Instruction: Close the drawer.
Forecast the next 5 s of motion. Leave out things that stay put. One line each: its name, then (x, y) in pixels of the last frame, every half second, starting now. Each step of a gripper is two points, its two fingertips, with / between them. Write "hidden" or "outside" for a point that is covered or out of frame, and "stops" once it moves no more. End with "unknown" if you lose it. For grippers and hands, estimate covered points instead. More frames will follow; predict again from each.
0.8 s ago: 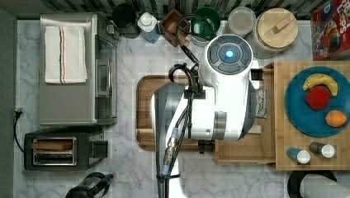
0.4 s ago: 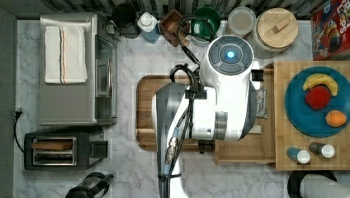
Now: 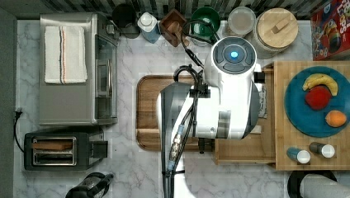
wooden drawer with black handle: (244, 115) (244, 115) (244, 115) (244, 115) (244, 115) (244, 115) (244, 115) (249, 115) (260, 115) (273, 115) (285, 115)
bag of chips: (243, 101) (243, 101) (243, 101) (243, 101) (243, 101) (243, 101) (243, 101) (248, 101) (259, 101) (269, 101) hidden
flat beige bar: (246, 129) (246, 129) (246, 129) (246, 129) (246, 129) (246, 129) (246, 129) (250, 129) (261, 129) (271, 129) hidden
gripper: (217, 96)/(211, 91) (220, 105)/(203, 88) (207, 104)/(184, 89) (173, 106)/(159, 103) (163, 101)/(159, 101) (178, 100)/(174, 101) (189, 112)/(185, 112) (202, 113)/(198, 114) (214, 111)/(210, 112) (229, 112)/(224, 112) (247, 111)/(243, 112)

